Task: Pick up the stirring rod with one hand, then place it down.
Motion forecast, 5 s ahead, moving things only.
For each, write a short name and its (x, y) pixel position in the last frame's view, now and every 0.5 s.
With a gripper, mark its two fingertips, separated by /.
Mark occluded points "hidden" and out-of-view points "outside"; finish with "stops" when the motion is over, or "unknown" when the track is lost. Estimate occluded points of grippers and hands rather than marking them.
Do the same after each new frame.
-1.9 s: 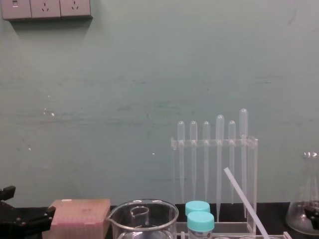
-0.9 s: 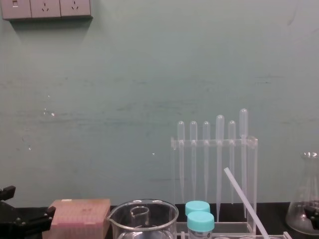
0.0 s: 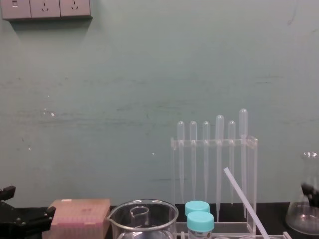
white stirring rod: (257, 221) (257, 221) (257, 221) (257, 221) (257, 221) (257, 221) (259, 221) (250, 179) (250, 144) (254, 135) (257, 140)
right gripper: (303, 188)/(318, 168) (246, 150)/(278, 123) (227, 166)/(258, 144) (216, 196)/(244, 182) (217, 194)/(241, 182) (223, 191)/(235, 184) (229, 189)/(237, 186) (226, 136)/(234, 135) (229, 98)/(237, 96) (234, 90)/(242, 87) (237, 95)/(245, 92)

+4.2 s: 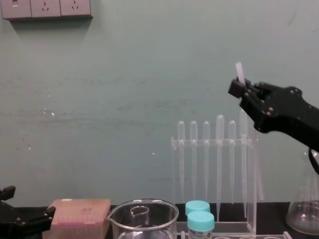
white stirring rod: (252, 131) (255, 137) (258, 142) stops
right gripper: (232, 87)/(241, 84) (235, 92)/(243, 89) (238, 98)/(246, 94) stops

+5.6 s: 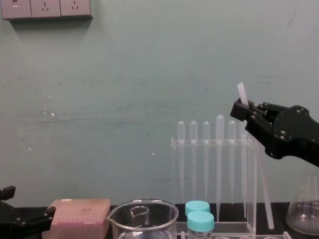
white stirring rod: (258, 156) (267, 170) (262, 189) (258, 208) (256, 218) (255, 219) stops
right gripper: (233, 109)/(242, 104) (241, 123)/(249, 118) (235, 147)/(243, 142) (229, 171)/(237, 166) (226, 187)/(233, 182) (224, 189)/(233, 182) (218, 192)/(231, 177) (216, 176)/(235, 155) (236, 143)/(261, 123) (268, 135)/(297, 122) (269, 170)/(298, 161)

